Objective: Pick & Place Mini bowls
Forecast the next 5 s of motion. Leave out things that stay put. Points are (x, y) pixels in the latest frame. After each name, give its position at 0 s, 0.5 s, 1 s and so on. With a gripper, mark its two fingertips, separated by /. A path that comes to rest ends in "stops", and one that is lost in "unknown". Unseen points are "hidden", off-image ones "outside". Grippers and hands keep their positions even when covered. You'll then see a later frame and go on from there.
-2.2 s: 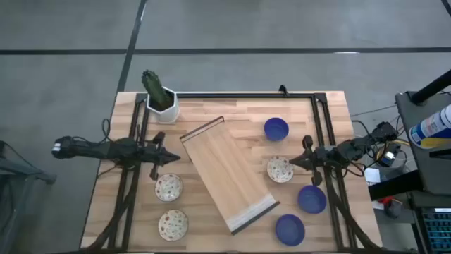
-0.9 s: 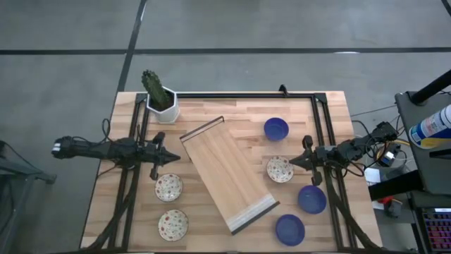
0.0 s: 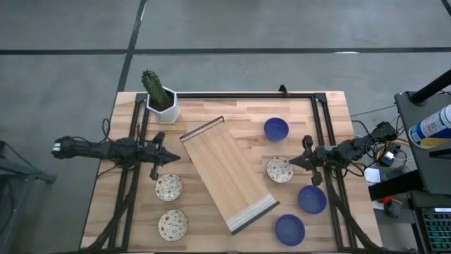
right gripper: (289, 161)/(289, 162) (289, 161)/(289, 162) (289, 161)/(289, 162) (289, 161)/(289, 162) (290, 159)/(290, 161) (289, 150)/(290, 157) (281, 145)/(280, 154) (274, 137)/(273, 145) (272, 131)/(270, 140) stops

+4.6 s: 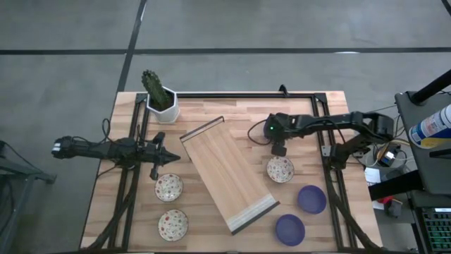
blue mini bowl: (276, 129) (276, 130) (276, 129) (276, 127) (274, 125) (259, 130) (239, 142) (223, 145) (217, 144) stops
right gripper: (273, 131)/(272, 140) (275, 132)/(274, 141) (276, 133)/(275, 140) (276, 133)/(276, 138) (274, 134)/(274, 137) (263, 140)/(263, 143) (245, 153)/(247, 155) (229, 155)/(231, 157) (223, 153)/(224, 155) (221, 153)/(223, 155) (220, 150)/(224, 156)

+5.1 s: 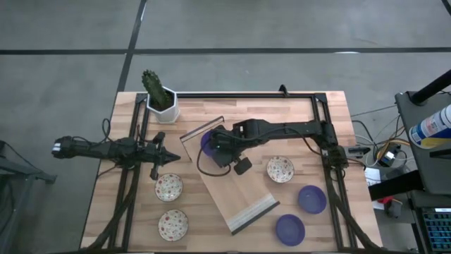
right gripper: (219, 150)/(224, 157) (226, 151)/(231, 158) (246, 161)/(251, 168) (271, 176)/(274, 184) (286, 188)/(290, 196) (301, 201)/(306, 208) (306, 205)/(310, 212) (308, 205)/(312, 212) (309, 206)/(312, 212) stops

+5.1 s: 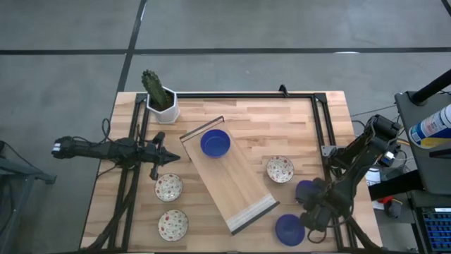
blue mini bowl: (309, 194) (307, 182) (295, 169) (274, 150) (243, 149) (230, 138) (220, 133) (217, 135) (216, 138) stops
right gripper: (311, 206)/(313, 209) (310, 195)/(311, 198) (300, 181)/(301, 183) (280, 162)/(281, 164) (251, 159)/(252, 162) (237, 148)/(239, 151) (228, 143)/(229, 145) (224, 144)/(225, 146) (223, 147)/(225, 150) (222, 148)/(226, 153) (224, 147)/(229, 154)

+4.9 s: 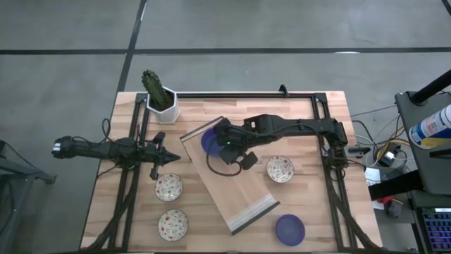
blue mini bowl: (290, 230) (290, 230) (290, 230) (290, 230) (290, 230) (289, 230) (289, 229) (292, 225) (300, 214) (307, 204) (296, 184)
right gripper: (222, 147)/(227, 153) (230, 149)/(235, 156) (245, 162)/(250, 169) (270, 193)/(276, 200) (291, 224)/(295, 232) (291, 230)/(294, 237) (291, 237)/(293, 242) (293, 237)/(294, 241) (300, 227)/(301, 230) (307, 217)/(308, 220) (298, 197)/(299, 200)

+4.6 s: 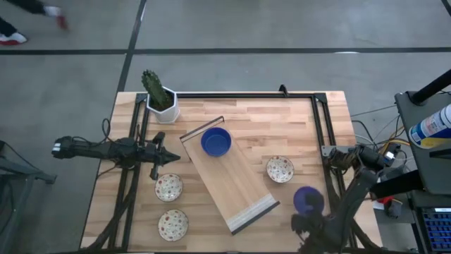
blue mini bowl: (309, 202) (293, 180) (277, 157) (261, 143) (243, 141) (226, 138) (216, 138) (216, 140) stops
right gripper: (309, 215)/(309, 218) (295, 192)/(296, 195) (282, 169)/(283, 172) (267, 154)/(268, 157) (249, 151)/(251, 154) (232, 148)/(234, 151) (222, 147)/(224, 150) (221, 148)/(225, 153) (221, 147)/(226, 154) stops

